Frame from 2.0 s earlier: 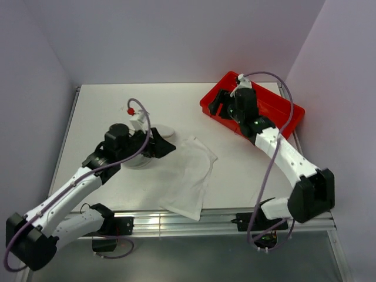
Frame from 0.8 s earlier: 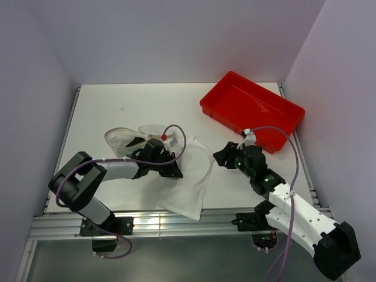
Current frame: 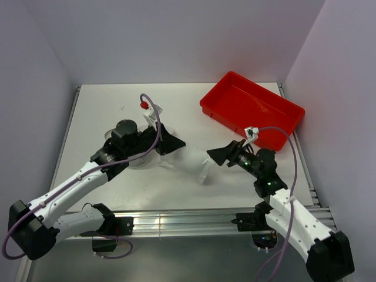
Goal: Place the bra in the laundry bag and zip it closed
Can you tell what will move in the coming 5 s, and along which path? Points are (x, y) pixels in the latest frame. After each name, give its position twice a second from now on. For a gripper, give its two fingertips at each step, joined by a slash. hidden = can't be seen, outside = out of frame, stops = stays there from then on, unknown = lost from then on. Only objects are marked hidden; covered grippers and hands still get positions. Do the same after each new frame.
white bra: (189, 162) (185, 154) (186, 159) (187, 151) (185, 116) (151, 108) (137, 116) (136, 127) (139, 137) (143, 142) (147, 136)
round white mesh laundry bag: (136, 146) (136, 146) (136, 146) (136, 146) (136, 146) (136, 146) (136, 146) (138, 145) (143, 143) (146, 141) (146, 134)
robot's left gripper: (184, 143)/(184, 143) (185, 133)/(185, 133) (187, 138)/(187, 138) (186, 140)/(186, 140) (119, 117)/(131, 114) (104, 149)/(115, 140) (111, 140)/(111, 139) (117, 134)/(117, 134) (127, 130)/(127, 130) (133, 132)/(133, 132) (143, 143)/(143, 143)
robot's right gripper: (207, 151)/(216, 149) (213, 148)/(221, 128) (186, 163)/(192, 141) (183, 152)/(183, 152) (185, 121)/(185, 120) (155, 107)/(155, 106) (137, 115)/(137, 115) (137, 128)/(137, 128) (138, 135)/(138, 135) (135, 147)/(135, 147) (146, 128)/(147, 128)

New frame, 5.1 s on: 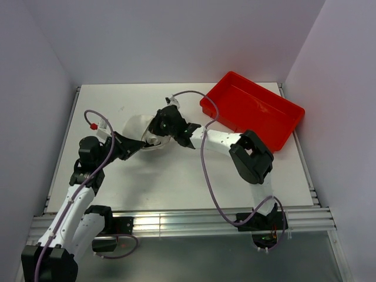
white bra: (148, 135) (151, 137) (158, 141) (157, 141) (156, 142) (156, 143) (160, 142) (165, 143) (160, 155) stops
round white mesh laundry bag: (146, 132) (149, 137) (157, 144) (158, 145) (158, 146) (158, 147) (162, 144) (167, 144) (160, 157) stops
robot's left gripper: (145, 143)/(145, 143) (148, 151)/(148, 151) (147, 149)/(147, 149) (146, 149)/(146, 149) (146, 151)/(146, 151) (146, 152)/(146, 152) (147, 153)/(147, 153) (149, 134)/(149, 134) (154, 142)/(154, 142) (149, 141)/(150, 140) (135, 144)/(143, 138)
robot's right gripper: (148, 127)/(149, 127) (161, 132)/(173, 133) (163, 126)/(181, 126) (202, 143)/(215, 152) (189, 124)/(195, 136) (192, 119)/(192, 119) (197, 121)/(197, 121) (196, 109)/(196, 109) (149, 164)/(154, 159) (176, 143)/(190, 139) (184, 154)/(197, 159)

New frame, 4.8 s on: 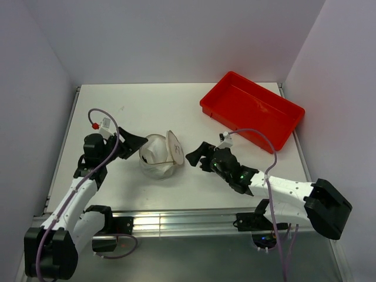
white bra: (157, 154) (157, 154) (157, 154) (154, 153) (149, 152) (152, 157) hidden hidden hidden hidden hidden
round white mesh laundry bag: (161, 156) (161, 156) (161, 156) (160, 155) (158, 151) (154, 151) stops
robot's left gripper: (140, 146)/(146, 139) (149, 122)/(157, 121) (165, 131)/(177, 132) (173, 135)/(173, 135) (161, 126)/(161, 126) (142, 135)/(142, 135) (138, 140)/(138, 140) (133, 152)/(141, 143) (149, 156)/(152, 154) (165, 164)/(169, 160) (162, 163)/(165, 159)
robot's right gripper: (187, 155)/(200, 159) (188, 154)/(193, 156) (189, 153)/(194, 154) (187, 154)/(196, 156) (180, 154)/(191, 158) (167, 155)/(176, 160) (160, 153)/(164, 155) stops

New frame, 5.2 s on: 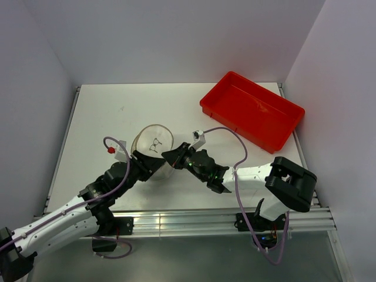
round white mesh laundry bag: (153, 152) (154, 152) (155, 152) (156, 151) (157, 148) (156, 142) (157, 145) (159, 149) (158, 149) (157, 145) (159, 146)
robot's left gripper: (160, 163)/(164, 159) (160, 165)/(164, 161) (160, 165)/(164, 162) (159, 165)/(159, 165) (151, 161)/(151, 161) (147, 156)/(147, 156) (158, 152)/(158, 152) (164, 153)/(164, 153) (161, 155)/(161, 155) (151, 157)/(151, 157) (164, 155)/(164, 155)
robot's right gripper: (163, 153)/(163, 153) (164, 153)/(164, 153) (164, 154)/(165, 154) (163, 154)/(164, 154) (171, 146)/(172, 146) (171, 133)/(171, 132) (179, 137)/(192, 138) (171, 148)/(180, 150) (175, 139)/(175, 139) (173, 125)/(178, 126) (169, 151)/(176, 153)

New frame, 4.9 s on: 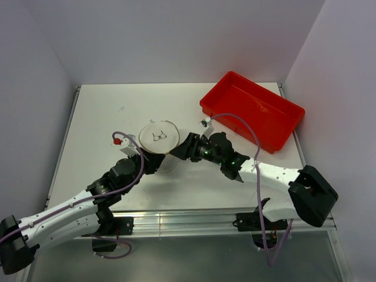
round white mesh laundry bag: (160, 146) (157, 147) (150, 140) (153, 149) (158, 149) (163, 147) (160, 148) (160, 148) (160, 147) (161, 146) (164, 145)
robot's left gripper: (163, 154)/(163, 154) (162, 157)/(162, 157) (150, 156)/(150, 156) (164, 155)/(164, 155) (166, 156)/(166, 156) (154, 156)/(154, 156) (164, 153)/(164, 153) (166, 155)/(166, 155) (158, 156)/(158, 156) (145, 147)/(162, 145) (114, 136)/(131, 134)
robot's right gripper: (171, 151)/(179, 152) (169, 146)/(169, 146) (164, 123)/(165, 124) (171, 144)/(181, 145) (172, 145)/(172, 145) (172, 126)/(172, 126) (176, 143)/(185, 145) (167, 144)/(167, 144) (170, 137)/(170, 137) (173, 129)/(186, 133) (220, 119)/(233, 118)

